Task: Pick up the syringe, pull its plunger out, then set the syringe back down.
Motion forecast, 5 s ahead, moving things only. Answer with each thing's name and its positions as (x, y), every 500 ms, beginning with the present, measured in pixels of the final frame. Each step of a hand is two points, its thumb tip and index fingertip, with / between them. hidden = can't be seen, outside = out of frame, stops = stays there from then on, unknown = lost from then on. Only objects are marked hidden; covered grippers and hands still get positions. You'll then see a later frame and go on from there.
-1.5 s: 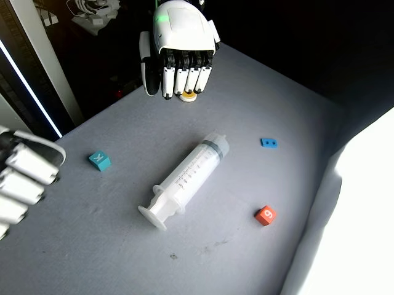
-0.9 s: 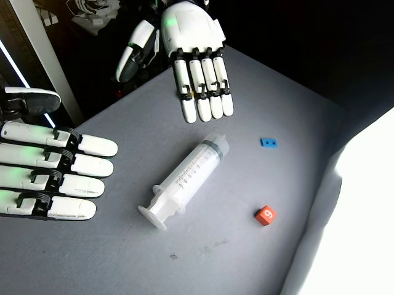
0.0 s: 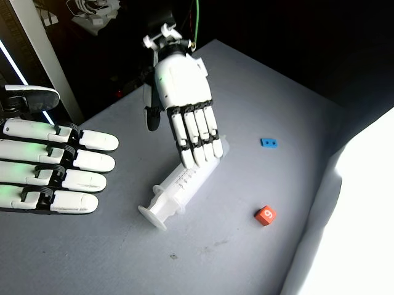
large clear plastic syringe: (185, 179) (185, 179) (185, 179) (185, 178) (182, 175) (163, 166) (161, 154) (163, 142) (165, 133) (169, 132) (170, 131)
left white robot hand: (58, 98)/(118, 143) (59, 99)/(118, 141) (59, 99)/(119, 140) (59, 99)/(119, 138) (60, 97)/(120, 135) (56, 82)/(119, 128) (70, 92)/(137, 135) (88, 108)/(160, 146) (105, 124)/(179, 156) (118, 138)/(185, 162) (123, 147)/(186, 166)
right white robot hand: (152, 130)/(189, 168) (158, 141)/(196, 179) (165, 153)/(203, 190) (170, 163)/(208, 196) (172, 164)/(203, 185) (158, 153)/(186, 176) (157, 139)/(186, 166) (160, 124)/(191, 156) (163, 112)/(195, 148) (167, 111)/(199, 145) (168, 111)/(199, 144)

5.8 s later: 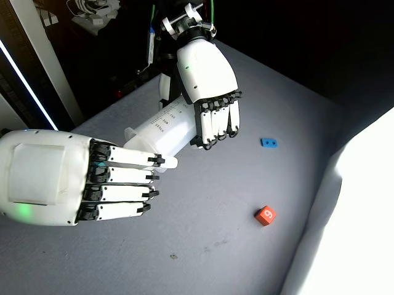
large clear plastic syringe: (166, 132) (154, 138) (143, 145) (131, 152) (122, 159) (112, 166) (113, 168) (136, 176) (153, 175) (167, 172) (171, 168)
left white robot hand: (117, 149)/(177, 163) (98, 160)/(157, 175) (79, 171)/(136, 187) (60, 181)/(116, 200) (43, 192)/(98, 213) (31, 201)/(75, 226) (27, 209)/(74, 237) (38, 167)/(87, 267) (37, 155)/(87, 267) (37, 147)/(86, 268) (42, 157)/(88, 265)
right white robot hand: (164, 111)/(195, 147) (161, 110)/(191, 147) (158, 110)/(188, 148) (155, 109)/(185, 148) (155, 109)/(185, 148) (156, 109)/(186, 148) (161, 107)/(191, 146) (172, 111)/(205, 142) (180, 118)/(211, 144) (184, 127)/(212, 146) (179, 129)/(207, 145)

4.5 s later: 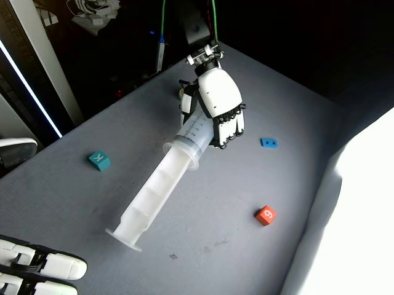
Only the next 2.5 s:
large clear plastic syringe: (167, 172) (171, 168) (168, 170) (176, 175) (182, 177) (183, 177)
left white robot hand: (37, 147)/(86, 268) (42, 157)/(88, 265) (42, 157)/(88, 264) (42, 161)/(88, 264) (42, 162)/(88, 262) (42, 159)/(89, 260)
right white robot hand: (184, 127)/(212, 146) (179, 129)/(207, 145) (177, 132)/(211, 155) (170, 140)/(216, 161) (163, 143)/(220, 163) (166, 136)/(226, 160)

